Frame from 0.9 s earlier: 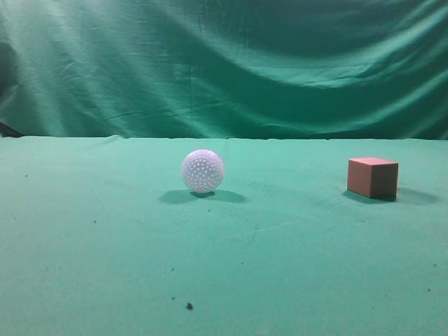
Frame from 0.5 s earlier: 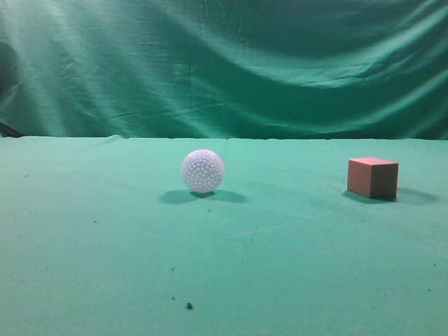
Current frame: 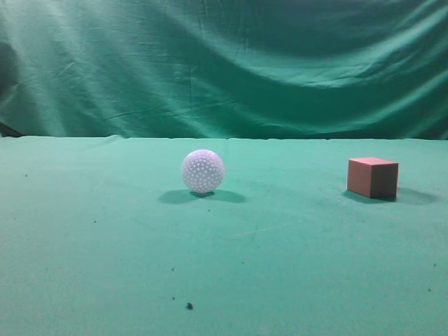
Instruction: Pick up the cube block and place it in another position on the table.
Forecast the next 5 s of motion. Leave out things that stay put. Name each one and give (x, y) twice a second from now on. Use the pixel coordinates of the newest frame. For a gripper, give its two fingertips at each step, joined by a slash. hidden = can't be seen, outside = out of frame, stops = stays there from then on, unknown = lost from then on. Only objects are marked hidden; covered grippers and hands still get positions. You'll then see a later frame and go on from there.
red cube block: (372, 177) (372, 177) (372, 177) (372, 177) (372, 177) (373, 176) (377, 147) (382, 118) (381, 149) (381, 155) (381, 155)
black robot gripper: outside outside outside outside outside (357, 164)/(436, 157) (365, 143)/(421, 139) (374, 122)/(406, 121) (367, 145)/(412, 143) (409, 49)/(426, 49) outside

